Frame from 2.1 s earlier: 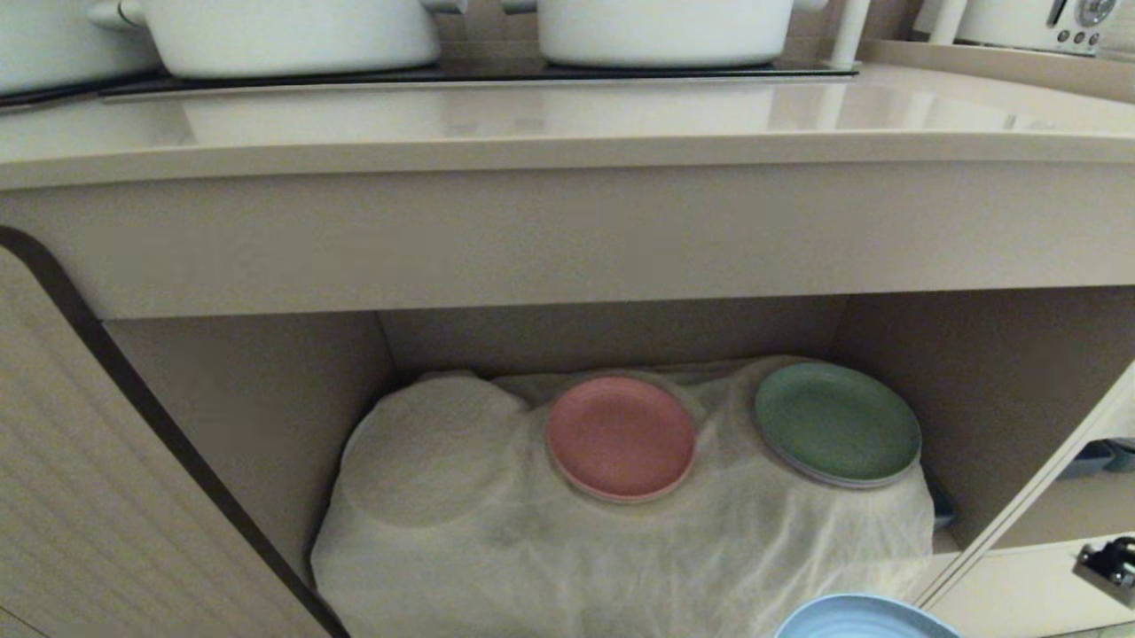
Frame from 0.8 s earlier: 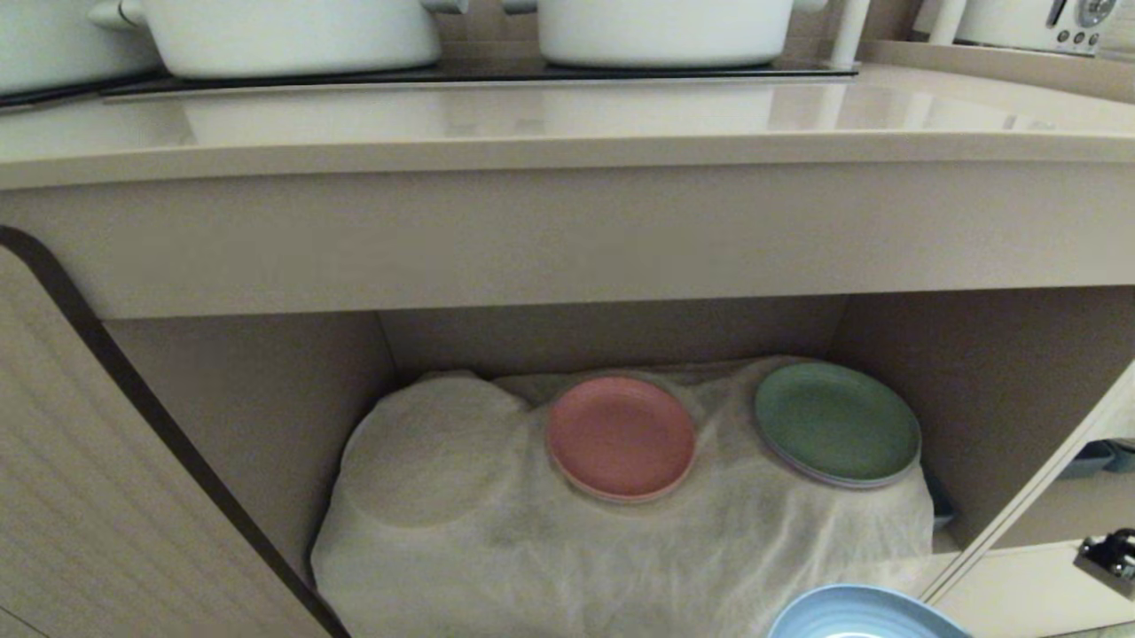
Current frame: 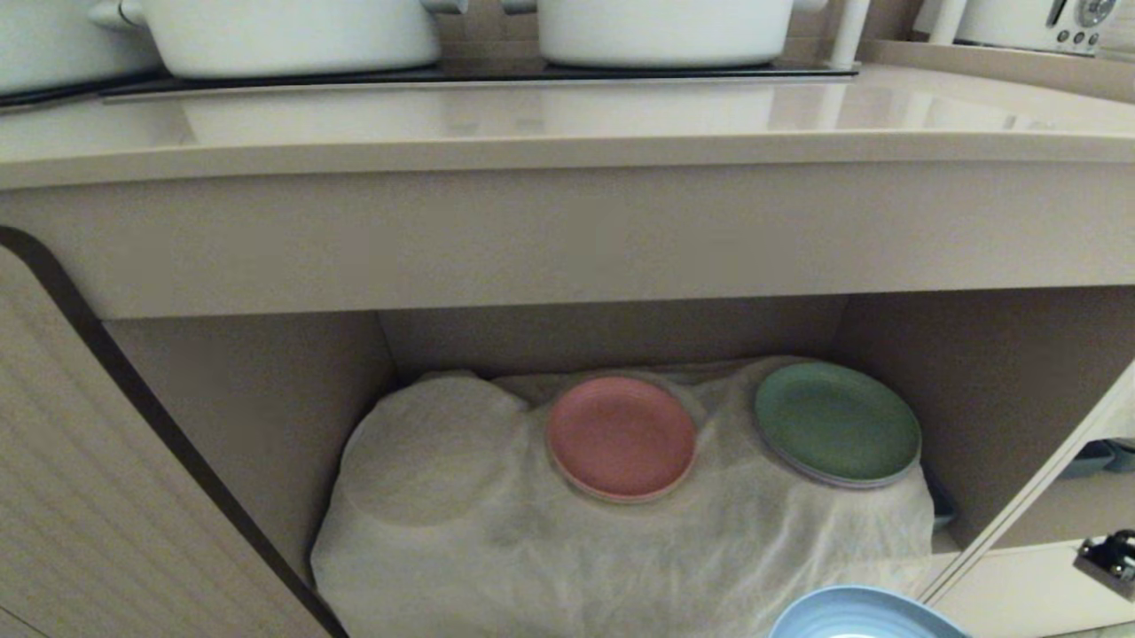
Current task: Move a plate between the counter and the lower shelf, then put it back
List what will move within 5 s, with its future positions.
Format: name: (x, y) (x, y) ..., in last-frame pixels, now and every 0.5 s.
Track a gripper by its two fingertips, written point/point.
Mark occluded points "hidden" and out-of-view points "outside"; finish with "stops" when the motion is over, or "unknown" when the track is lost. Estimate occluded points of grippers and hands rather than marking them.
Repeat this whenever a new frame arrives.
blue plate: (874, 636) (874, 636) (874, 636) (874, 636) (874, 636) (874, 636) (874, 636) (866, 636) (856, 636) (838, 613) (818, 585)
robot's right gripper: outside outside outside outside outside outside outside outside outside outside (911, 603)/(916, 604)

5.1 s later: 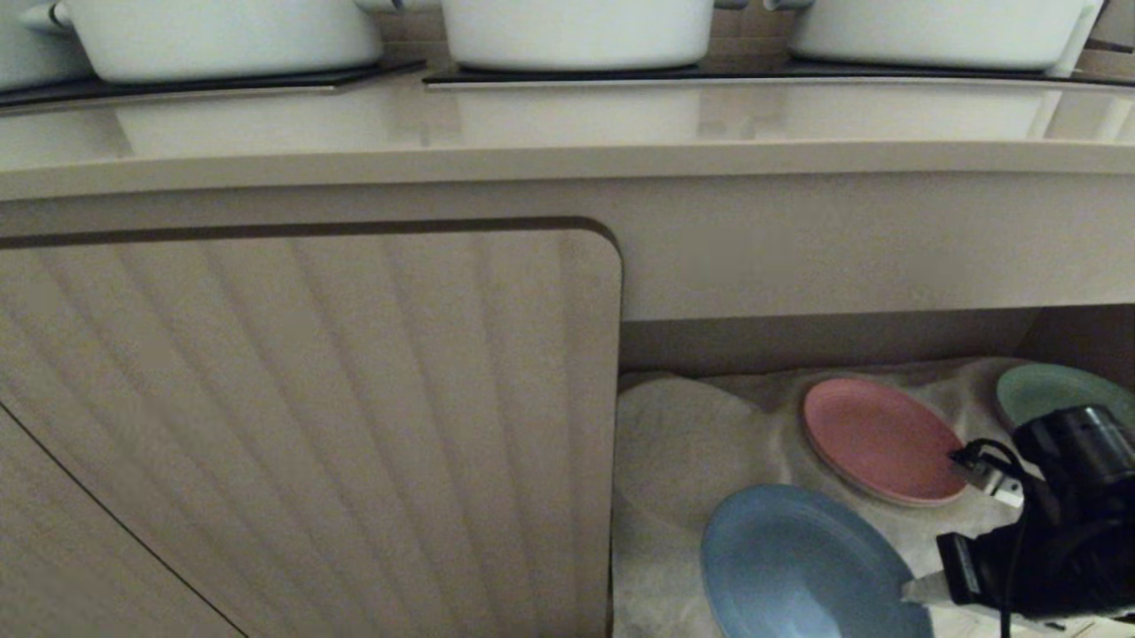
blue plate: (816, 581) (797, 560) (768, 525) (749, 501) (730, 477) (713, 455) (710, 451) (699, 447) (693, 451) stops
robot's right gripper: (907, 600)/(912, 601) (886, 579)/(891, 581) (854, 546)/(859, 548) (830, 512)/(835, 515) (799, 497)/(804, 500) (787, 490)/(790, 493) (783, 486)/(787, 489) (770, 476)/(774, 479) (764, 482)/(767, 485) stops

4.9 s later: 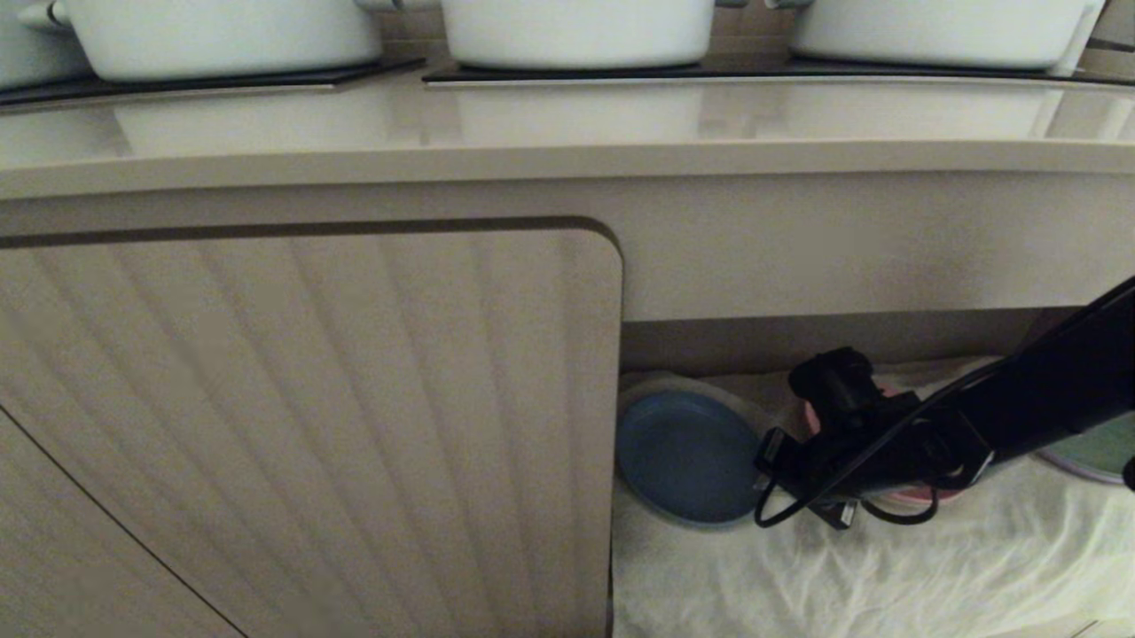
blue plate: (688, 457) (688, 451) (689, 451) (690, 452) (699, 463) (707, 471) stops
robot's right gripper: (760, 490)/(764, 493) (759, 483)/(762, 486) (752, 478)/(768, 490) (739, 469)/(784, 503) (743, 481)/(801, 519) (750, 484)/(812, 524) (747, 477)/(811, 519) (745, 473)/(812, 516) (748, 475)/(818, 519) (745, 472)/(819, 515) (746, 470)/(823, 512)

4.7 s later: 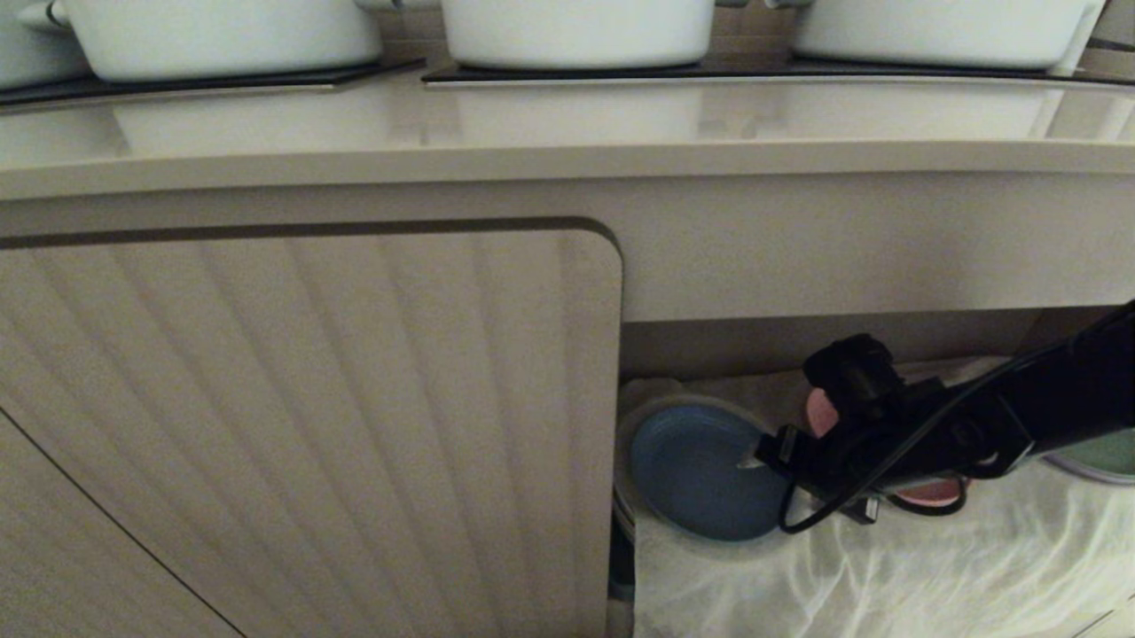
robot's right gripper: (744, 468)/(818, 512) (752, 474)/(831, 513) (761, 476)/(843, 516) (770, 482)/(855, 522) (785, 501)/(875, 538) (808, 536)/(904, 572) (866, 619)/outside outside (1007, 549)/(1011, 549) outside outside

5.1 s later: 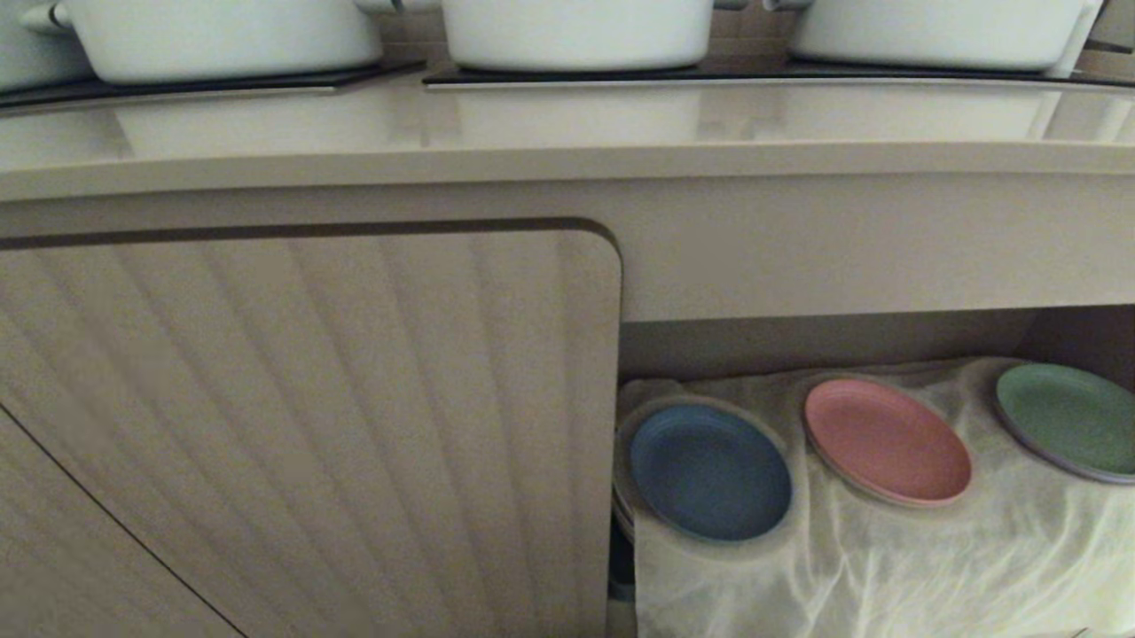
robot's right gripper: outside outside outside outside outside (1016, 532)/(1017, 528) (882, 544)/(884, 542) (861, 567)/(864, 565) (822, 556)/(825, 554) (808, 553)/(810, 552) (791, 521)/(794, 521)

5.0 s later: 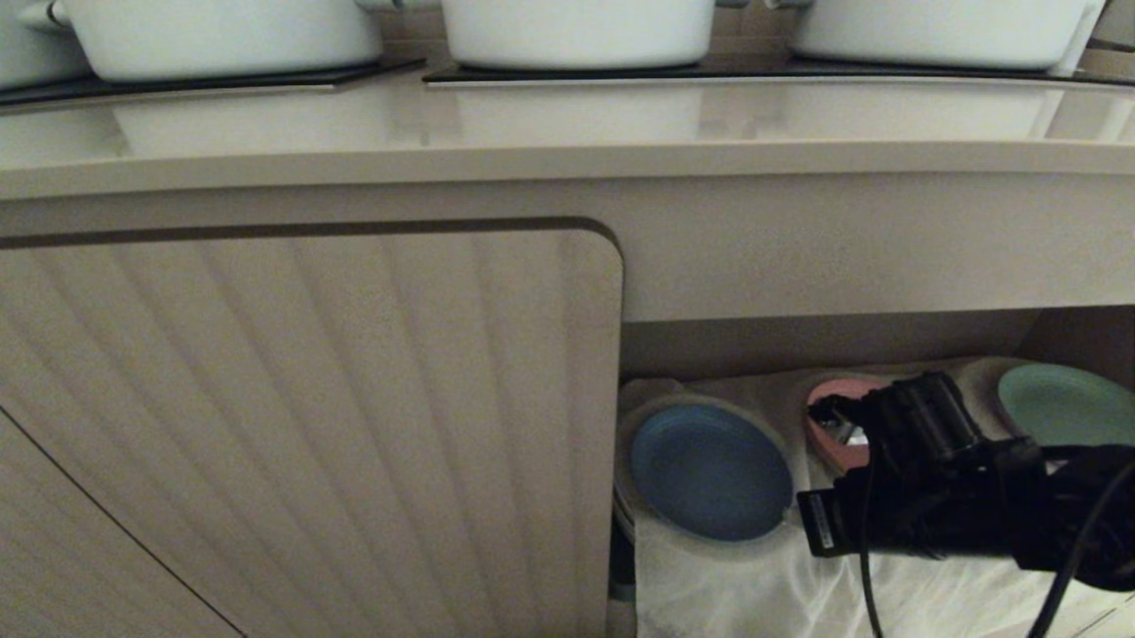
robot's right gripper: (791, 521)/(794, 521) (791, 501)/(805, 500) (768, 495)/(818, 496) (748, 487)/(813, 491) (743, 485)/(813, 489) (739, 484)/(810, 487) (729, 484)/(799, 486) (725, 482)/(796, 484) (722, 481)/(793, 483) (720, 480)/(791, 482) (717, 474)/(786, 476)

